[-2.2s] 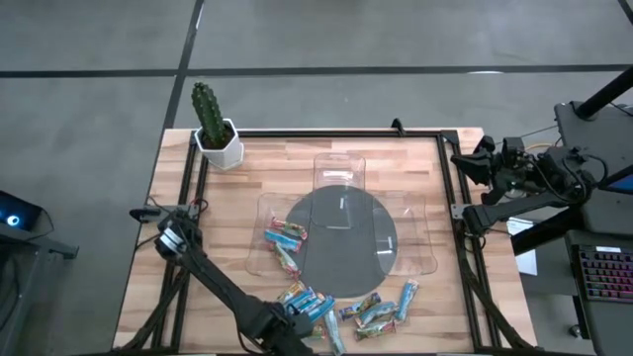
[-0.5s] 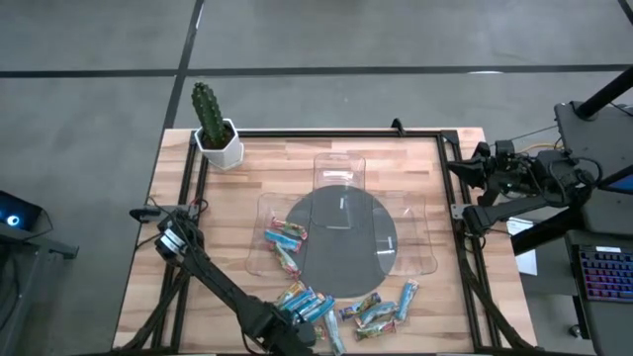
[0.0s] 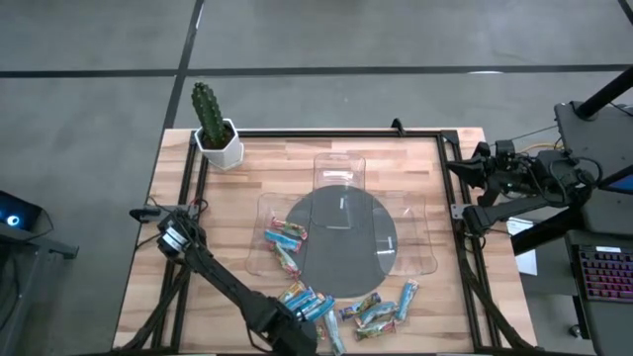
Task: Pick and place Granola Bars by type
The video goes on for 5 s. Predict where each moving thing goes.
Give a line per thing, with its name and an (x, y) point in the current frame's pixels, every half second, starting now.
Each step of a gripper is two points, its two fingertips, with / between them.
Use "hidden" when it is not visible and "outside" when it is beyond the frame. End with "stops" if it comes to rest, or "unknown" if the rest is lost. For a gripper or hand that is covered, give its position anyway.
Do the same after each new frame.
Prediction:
robot's left gripper: (291, 354)/outside (299, 351)/outside (290, 339)/(298, 354) (278, 331)/(286, 347) (282, 329)/(291, 345) (290, 332)/(297, 349) stops

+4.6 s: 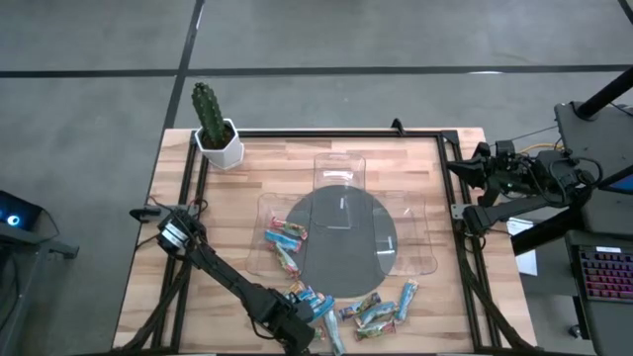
green granola bar: (307, 332) (307, 332) (307, 332) (307, 332) (305, 331) hidden hidden (295, 239) (280, 235) (268, 230) hidden
robot's left gripper: (289, 333)/(297, 349) (288, 336)/(296, 350) (288, 337)/(295, 351) (286, 336)/(292, 347) (285, 336)/(289, 343) (293, 343)/(295, 347) (295, 338)/(297, 343) (293, 265)/(295, 270) (265, 223)/(268, 226) (269, 203)/(272, 206) (296, 207)/(299, 210)

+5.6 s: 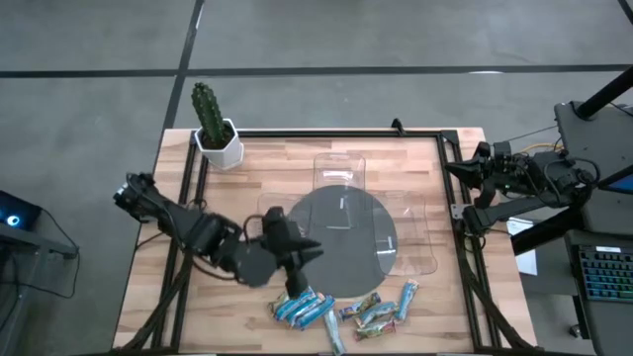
robot's left gripper: (320, 245)/(322, 251) (311, 269)/(312, 275) (280, 242)/(279, 248) (254, 222)/(254, 222) (248, 221)/(248, 221) stops
robot's right gripper: (443, 166)/(443, 166) (444, 165)/(444, 165) (452, 172)/(452, 172) (435, 188)/(435, 188) (415, 227)/(415, 227) (384, 298)/(384, 298) (385, 352)/(381, 343) (381, 354)/(375, 335) (382, 343)/(380, 324) (391, 343)/(388, 324) (391, 335)/(390, 321)

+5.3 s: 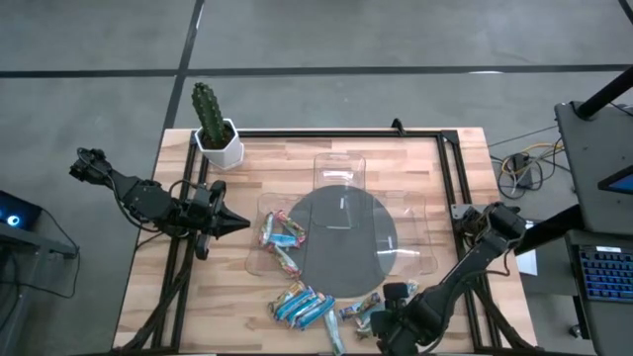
green granola bar: (376, 329) (376, 329) (376, 329) (376, 329) (376, 329) (373, 332) (371, 335) (349, 313) (308, 257) (293, 238) (284, 225)
robot's left gripper: (250, 225)/(250, 225) (250, 225)/(250, 225) (250, 225)/(250, 225) (250, 225)/(250, 225) (250, 225)/(250, 225) (250, 225)/(250, 225) (250, 225)/(250, 225) (250, 225)/(250, 225) (250, 225)/(250, 225) (235, 205)/(235, 205) (217, 210)/(217, 210)
robot's right gripper: (390, 334)/(388, 319) (384, 339)/(380, 322) (382, 341)/(378, 324) (383, 337)/(380, 321) (383, 337)/(381, 321) (380, 337)/(380, 329) (378, 342)/(377, 339) (358, 319)/(358, 316) (318, 264)/(318, 261) (306, 240)/(307, 237) (291, 234)/(291, 232)

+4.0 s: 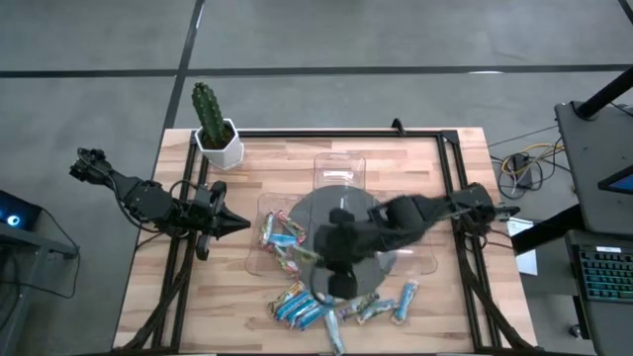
green granola bar: (308, 257) (293, 238) (284, 225) (281, 221) (282, 225) (284, 232) (284, 232) (284, 232) hidden hidden hidden
robot's left gripper: (250, 225)/(250, 225) (235, 205)/(235, 205) (217, 210)/(217, 210) (218, 214)/(218, 214) (218, 213)/(218, 213) (216, 208)/(216, 208) (238, 223)/(238, 223) (264, 233)/(264, 233) (317, 242)/(316, 245) (354, 246)/(355, 262) (360, 269)/(362, 283)
robot's right gripper: (318, 264)/(318, 261) (306, 240)/(307, 237) (291, 234)/(291, 232) (287, 225)/(288, 223) (284, 225)/(287, 218) (269, 222)/(269, 210) (329, 216)/(326, 200) (378, 241)/(372, 227) (420, 232)/(415, 221) (433, 228)/(427, 217) (452, 212)/(446, 201)

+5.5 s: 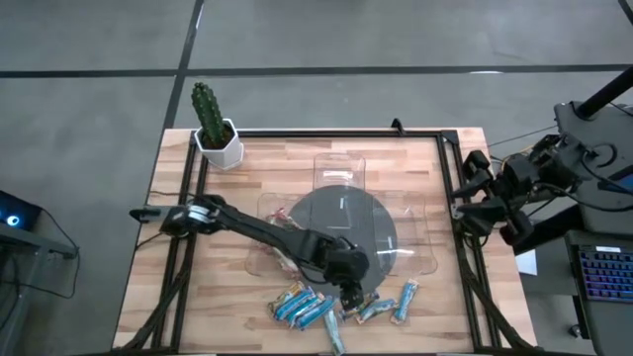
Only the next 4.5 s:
robot's left gripper: (355, 279)/(360, 292) (356, 295)/(362, 306) (357, 299)/(363, 310) (360, 300)/(366, 311) (373, 311)/(376, 324) (348, 315)/(348, 329) (339, 314)/(332, 328) (338, 306)/(331, 319) (352, 299)/(353, 314) (357, 299)/(361, 312)
robot's right gripper: (455, 208)/(449, 198) (452, 207)/(447, 196) (448, 204)/(443, 194) (447, 202)/(443, 192) (447, 202)/(443, 192) (447, 202)/(443, 192) (445, 201)/(441, 191) (445, 201)/(441, 191) (443, 195)/(440, 185) (441, 191)/(439, 181)

